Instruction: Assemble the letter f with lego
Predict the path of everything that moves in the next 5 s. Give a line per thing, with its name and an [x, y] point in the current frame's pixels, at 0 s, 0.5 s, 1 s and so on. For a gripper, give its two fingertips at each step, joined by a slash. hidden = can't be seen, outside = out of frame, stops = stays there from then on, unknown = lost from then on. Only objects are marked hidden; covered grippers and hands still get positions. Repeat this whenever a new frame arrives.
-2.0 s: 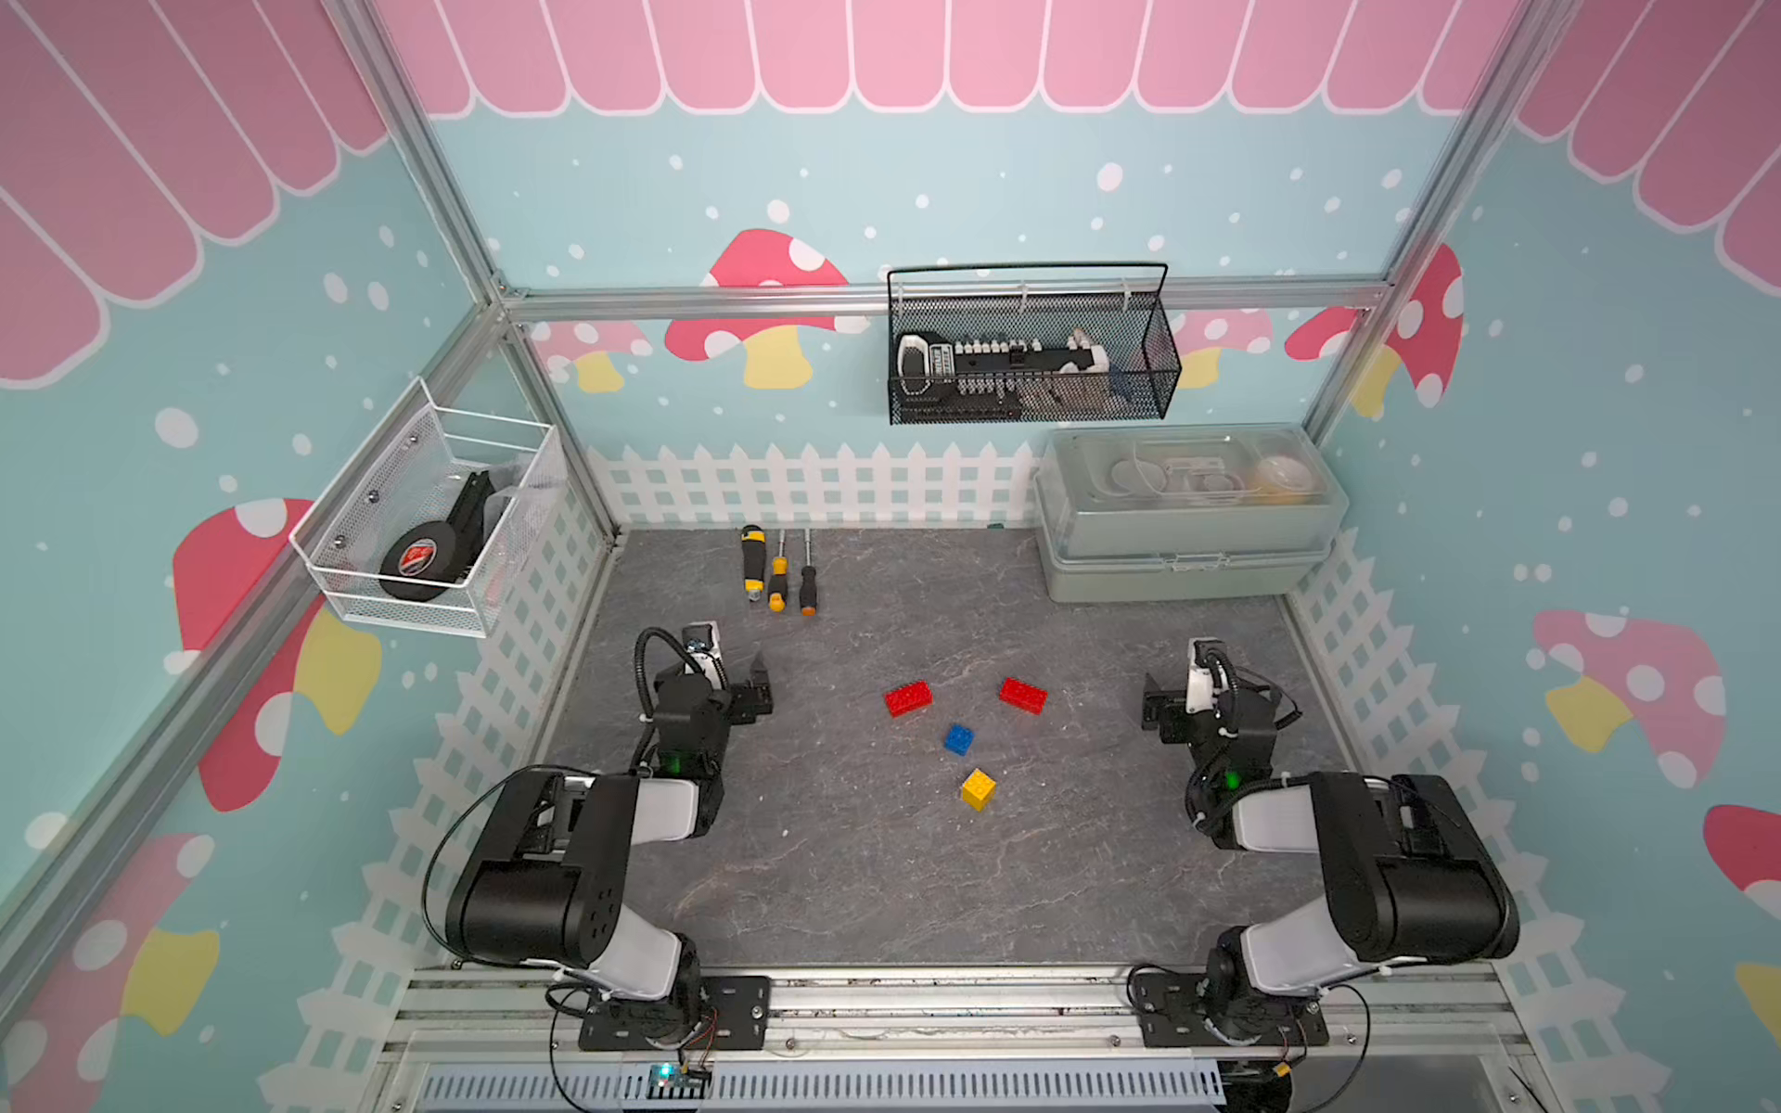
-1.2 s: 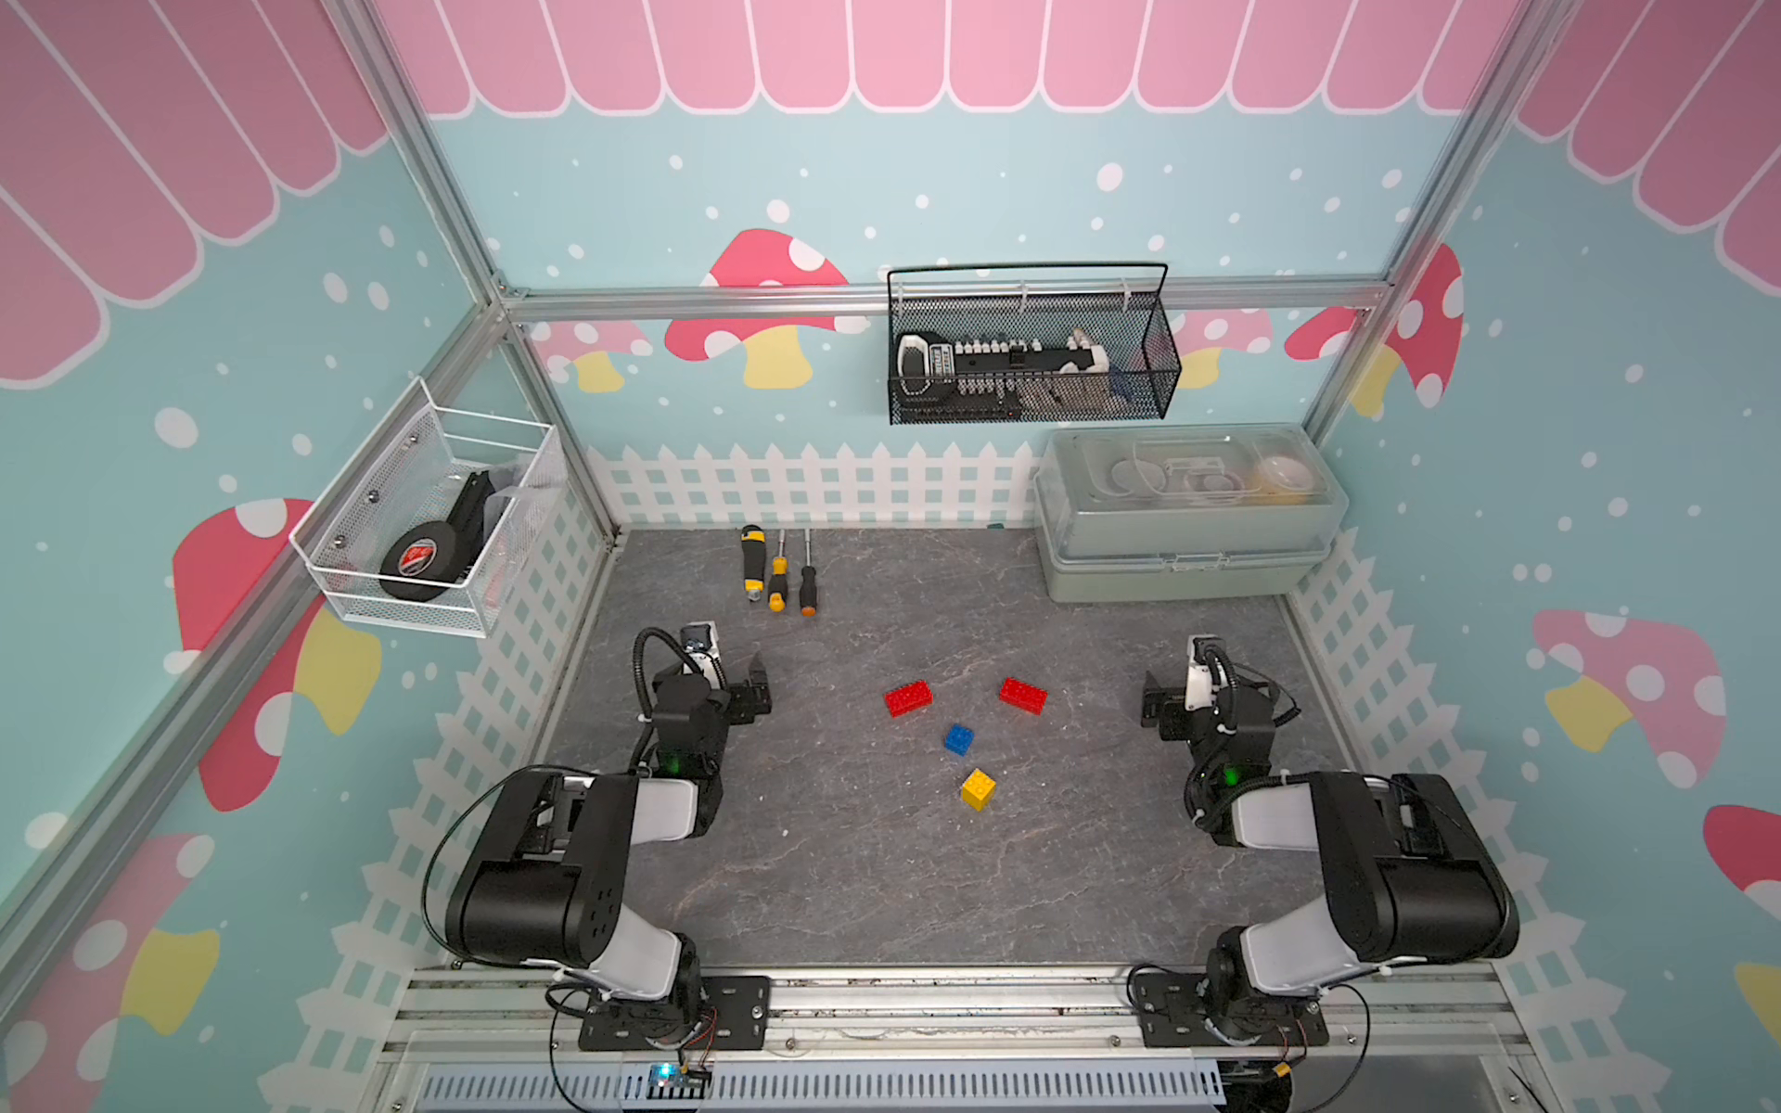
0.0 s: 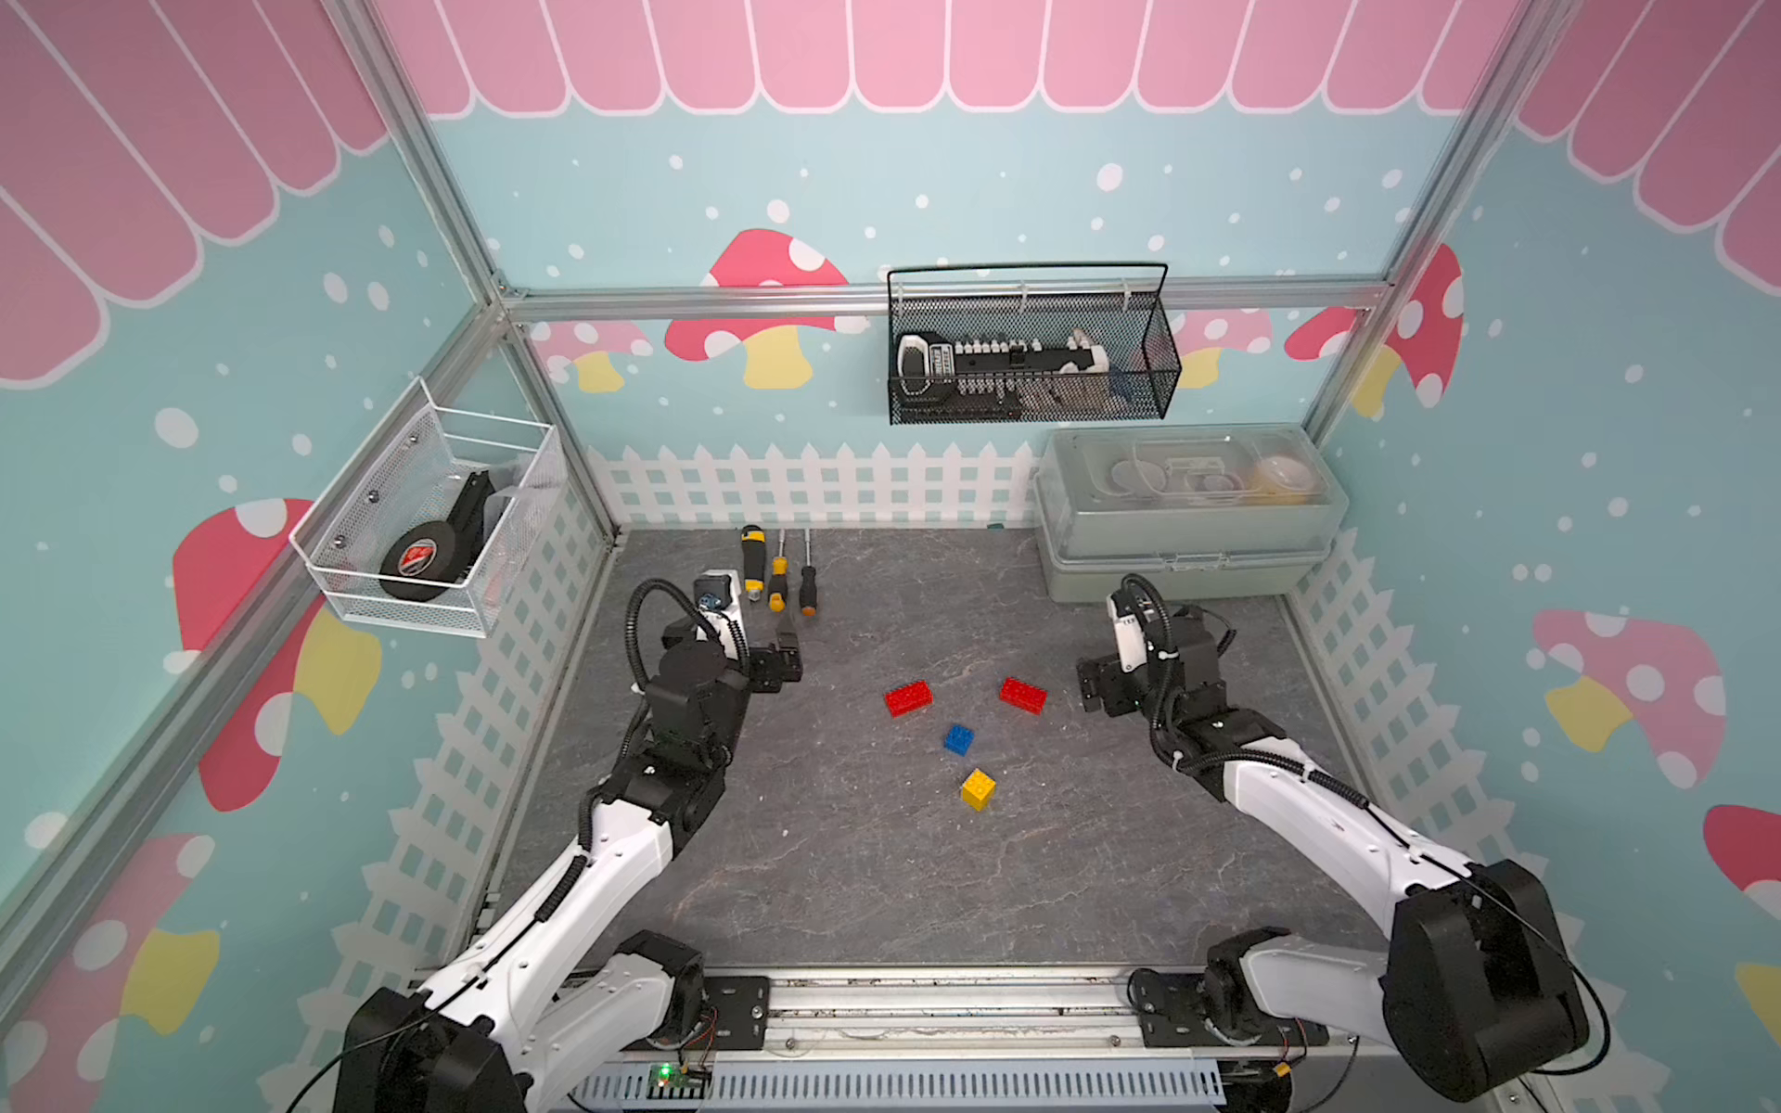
left gripper: [740, 620]/[788, 620] [860, 723]/[896, 746] [854, 785]/[893, 810] [857, 810]/[893, 838] stops
right gripper: [1080, 665]/[1121, 657] [1013, 765]/[1046, 740] [980, 812]/[1007, 779] [968, 808]/[996, 774] [963, 800]/[993, 771] [966, 796]/[988, 776] [966, 799]/[988, 779] [960, 774]/[982, 754] [956, 712]/[980, 702] [952, 686]/[978, 682] [947, 685]/[974, 682]

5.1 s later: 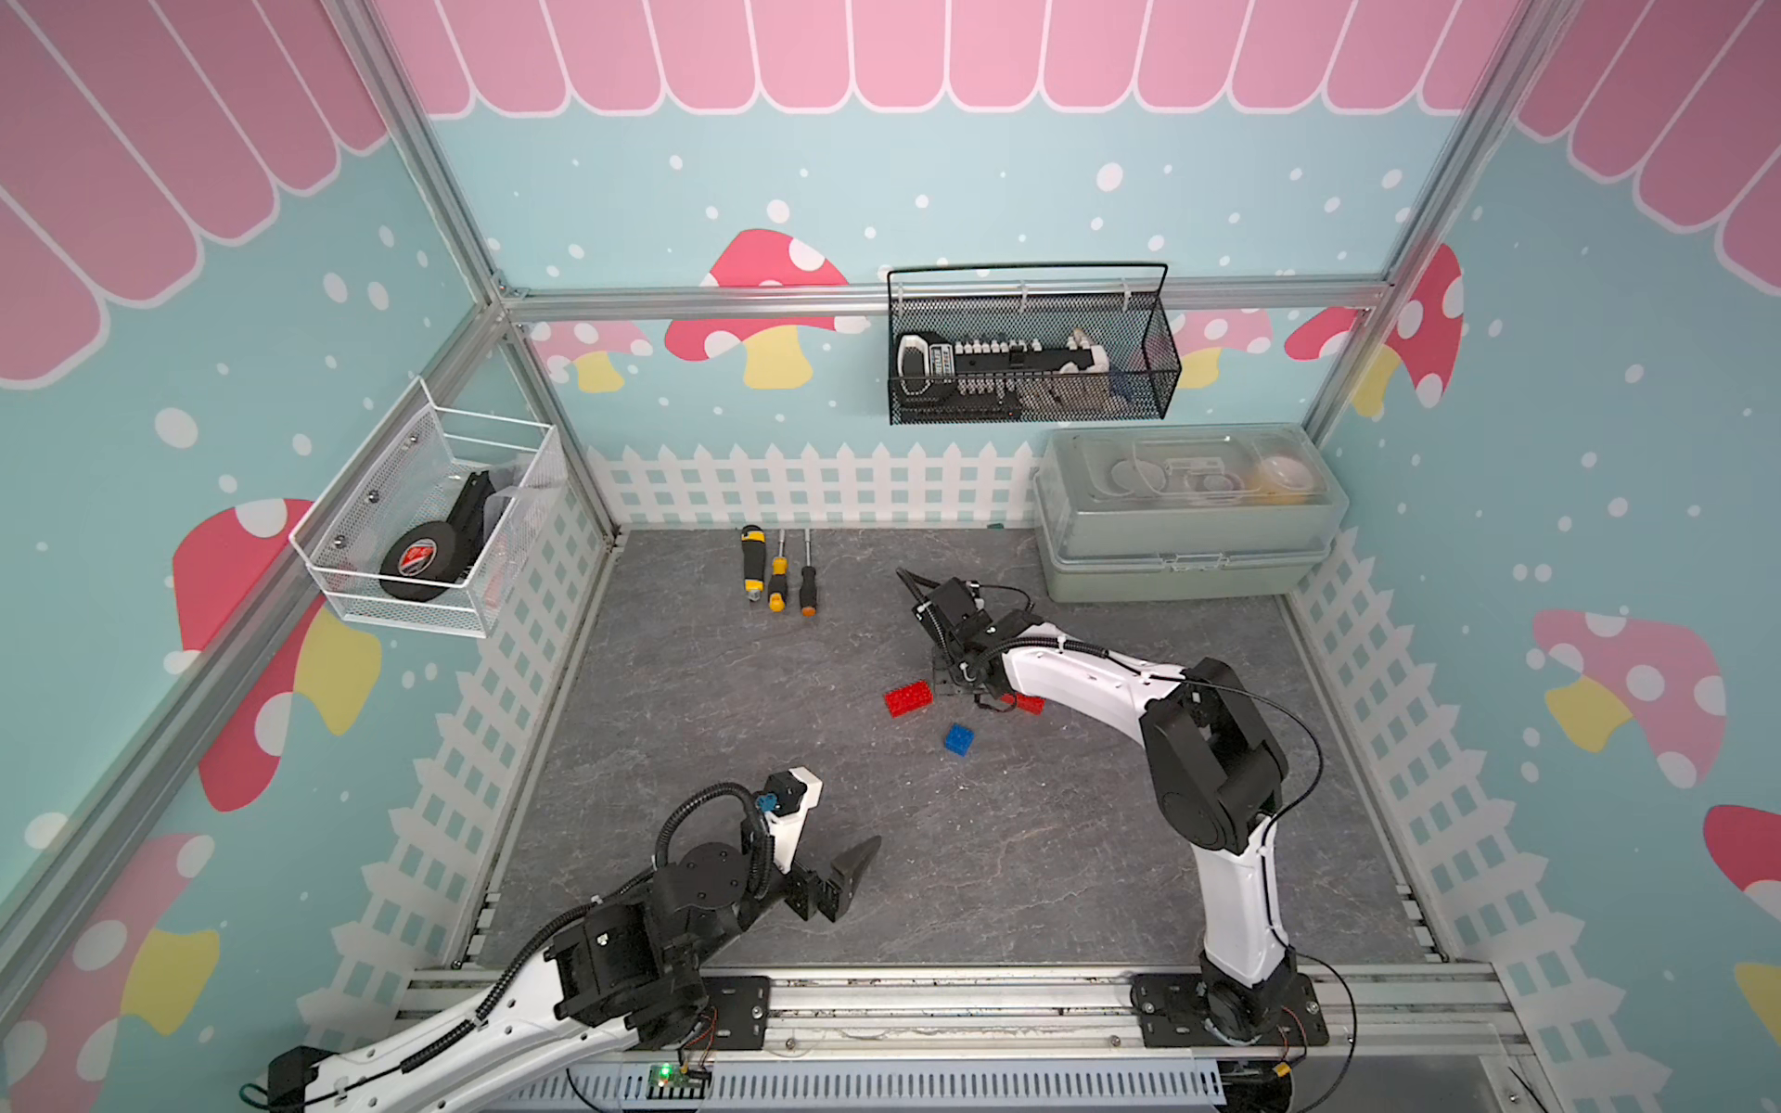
right gripper: [946, 684]/[974, 682] [951, 698]/[983, 696] [949, 696]/[986, 693] [953, 682]/[998, 673] [1001, 703]/[1030, 673] [1017, 709]/[1037, 679] stops

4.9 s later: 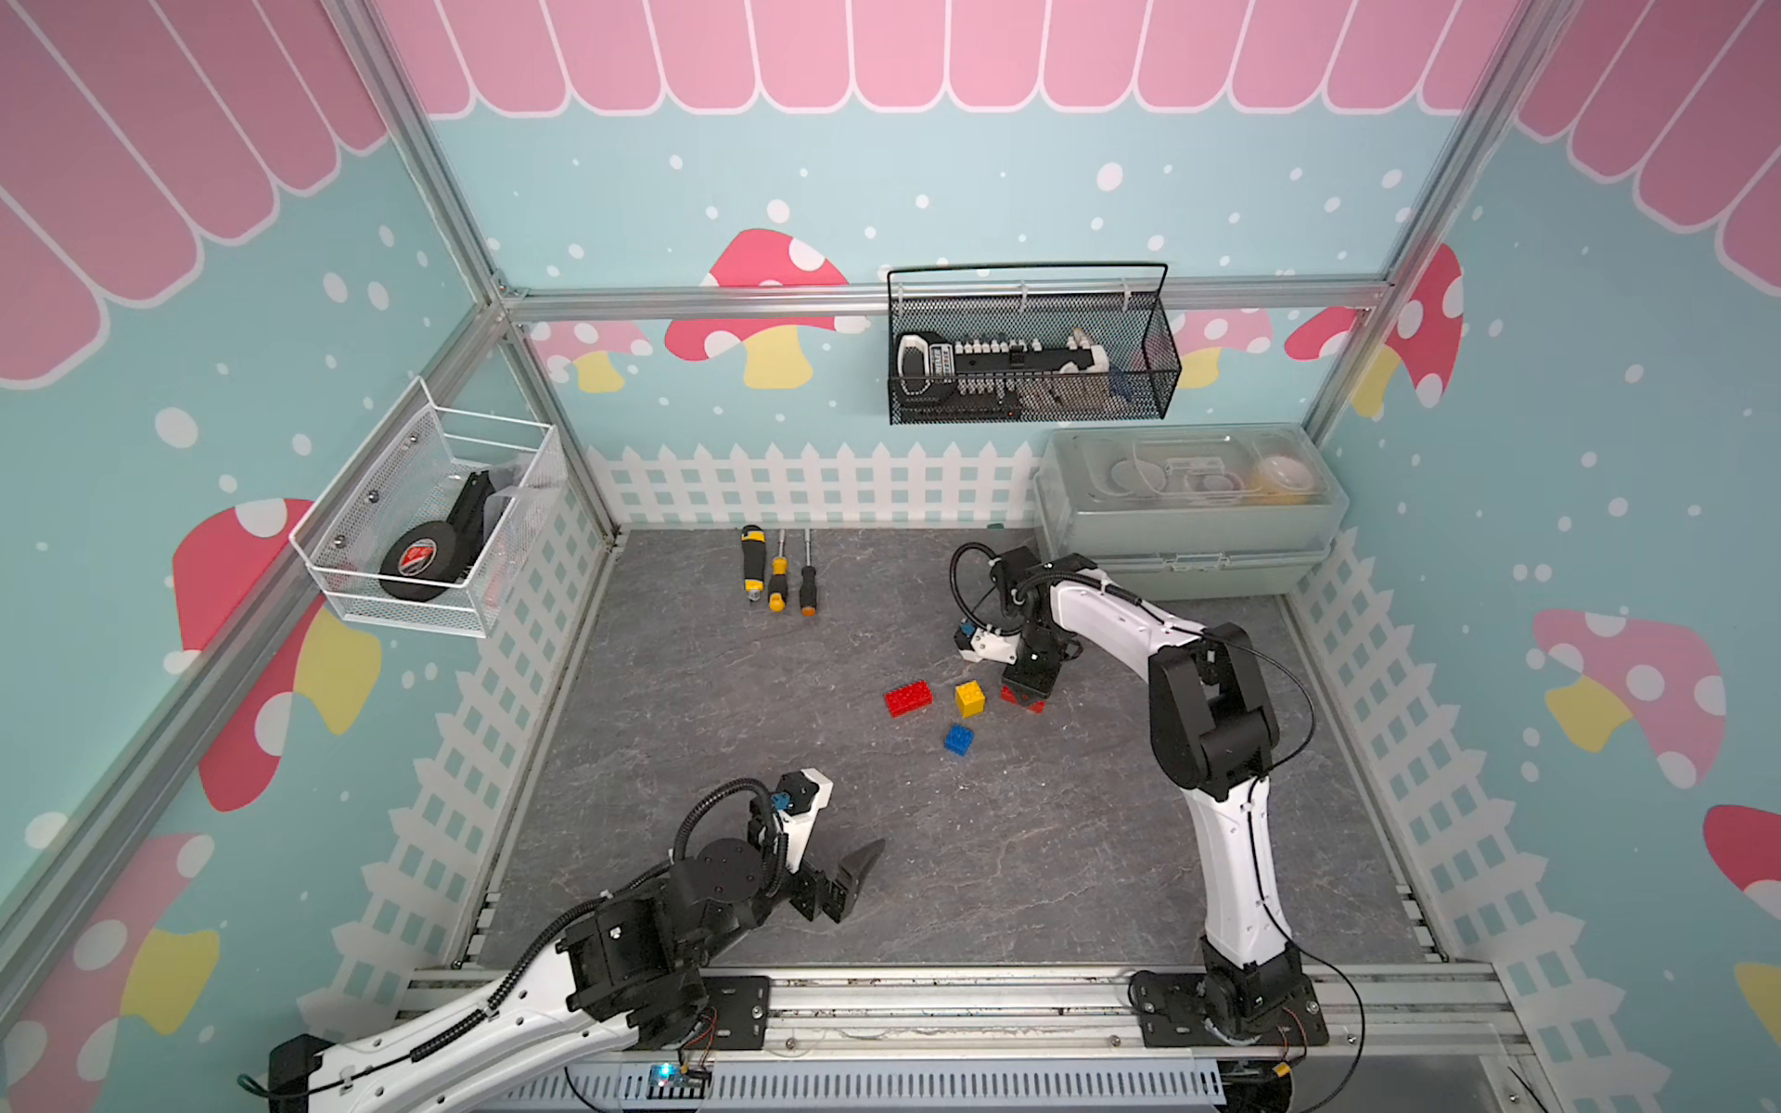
red lego brick: [1021, 696] [1021, 673] [1007, 648] [966, 668] [964, 684] stops
right gripper: [1016, 704]/[1027, 684] [1019, 682]/[1027, 662] [1013, 659]/[1013, 637] [980, 676]/[968, 657] [976, 692]/[964, 673] stops

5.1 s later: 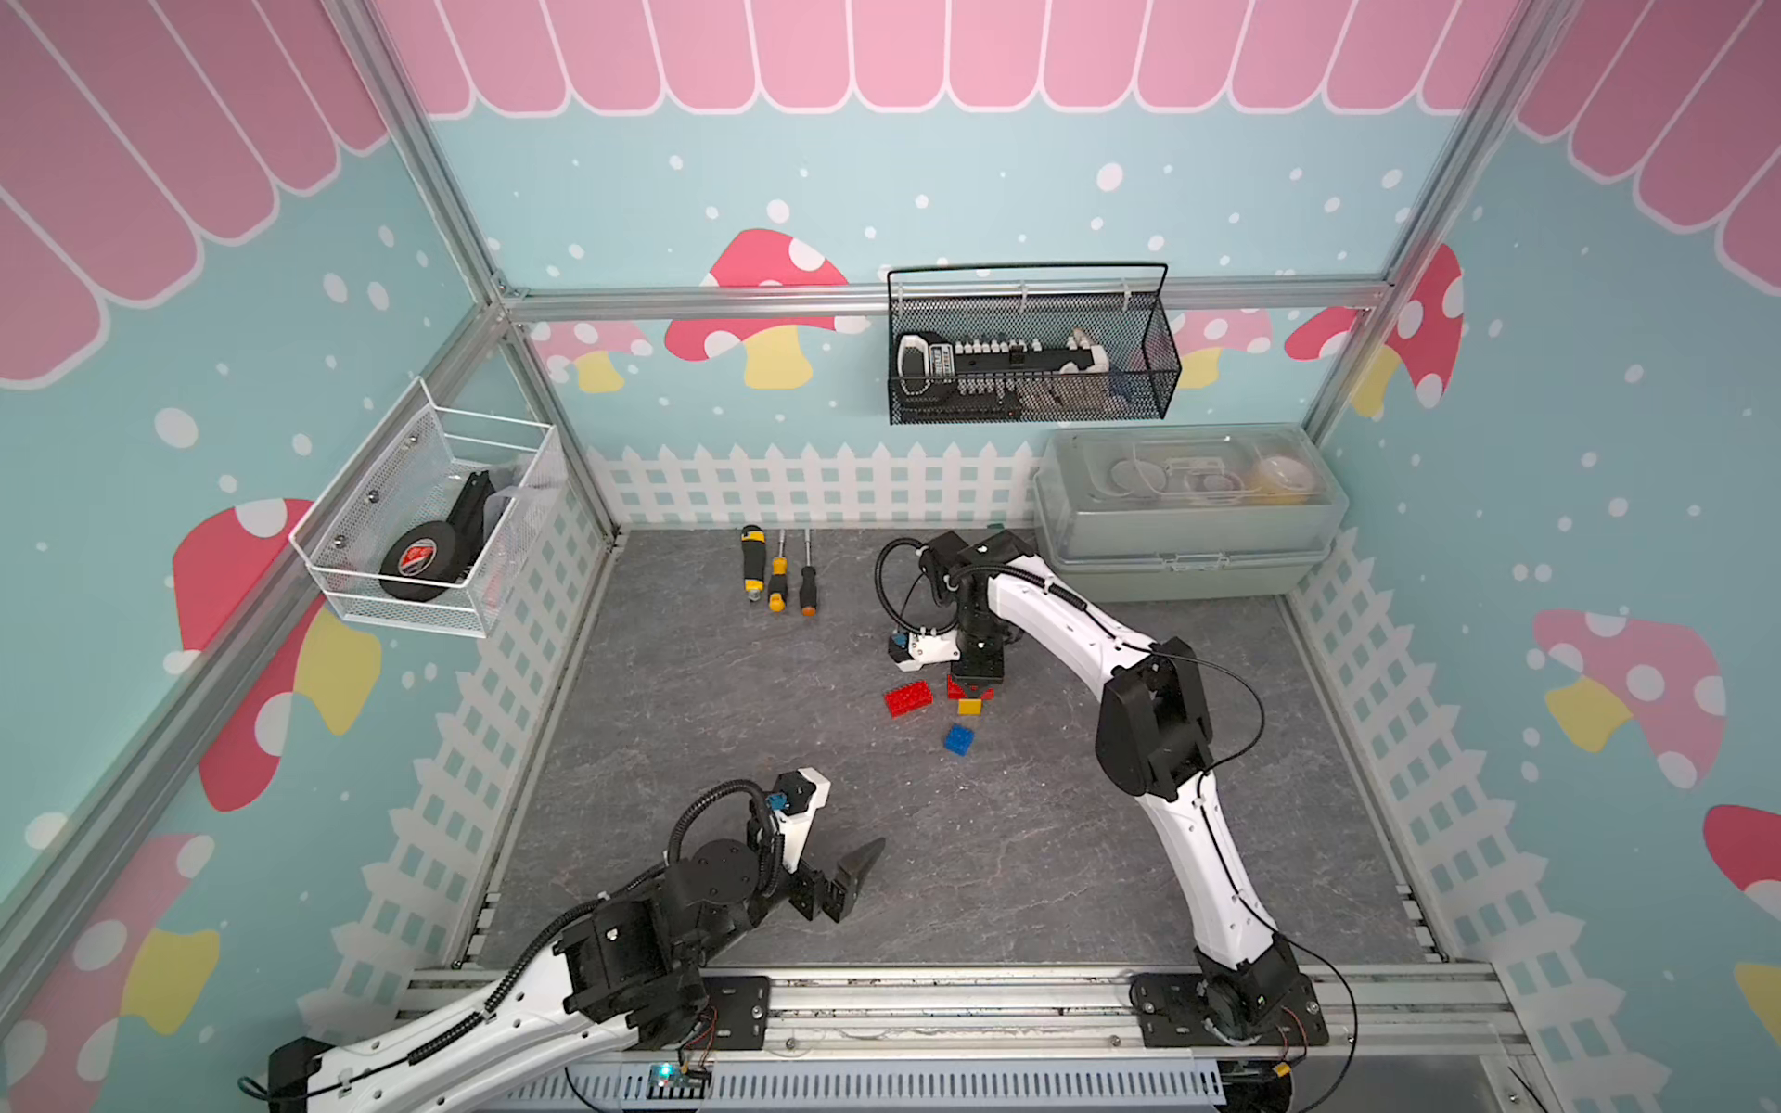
right gripper: [971, 696]/[971, 673] [971, 698]/[971, 676] [971, 698]/[974, 676] [968, 709]/[974, 675] [961, 706]/[970, 673] [954, 725]/[966, 692] [951, 749]/[966, 716] stops

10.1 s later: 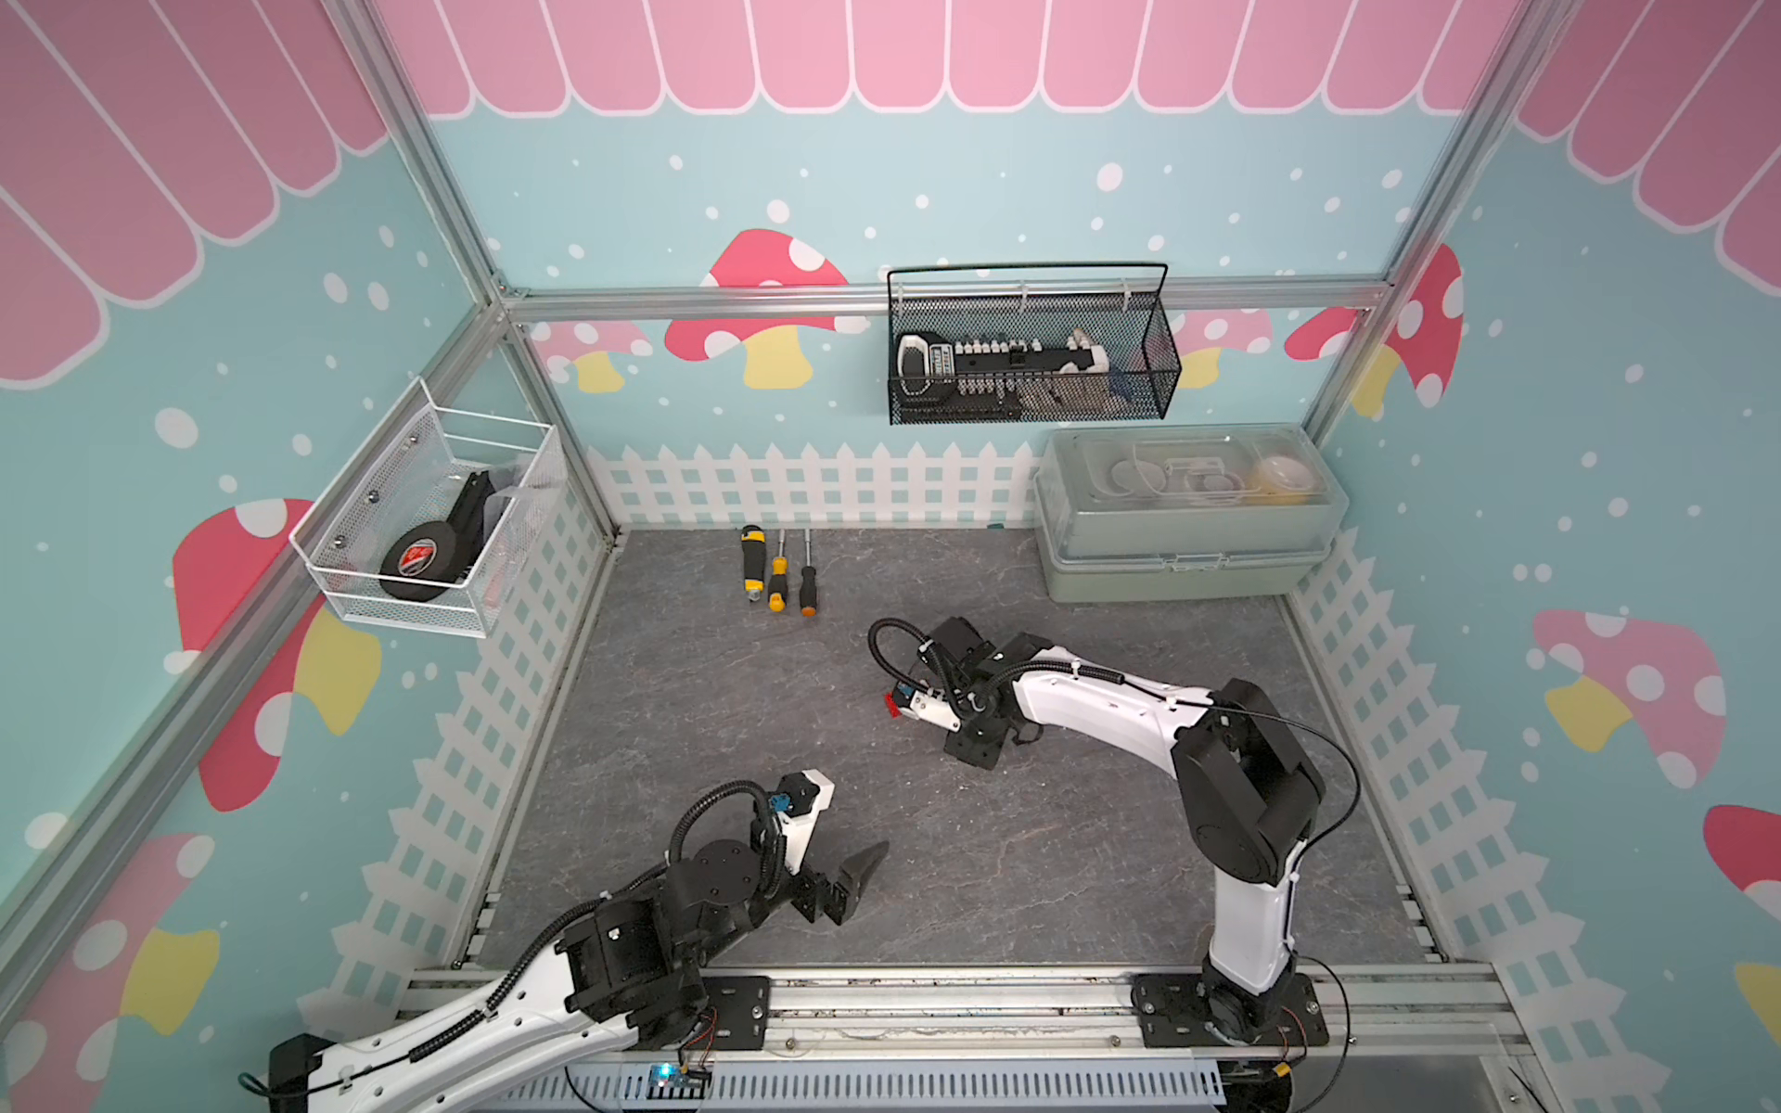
right gripper: [966, 760]/[977, 737] [967, 723]/[982, 703] [966, 710]/[982, 693] [966, 710]/[982, 693] [967, 712]/[982, 696] [972, 668]/[994, 652] [978, 600]/[1011, 580] [982, 610]/[1014, 588] [987, 621]/[1017, 600] stops

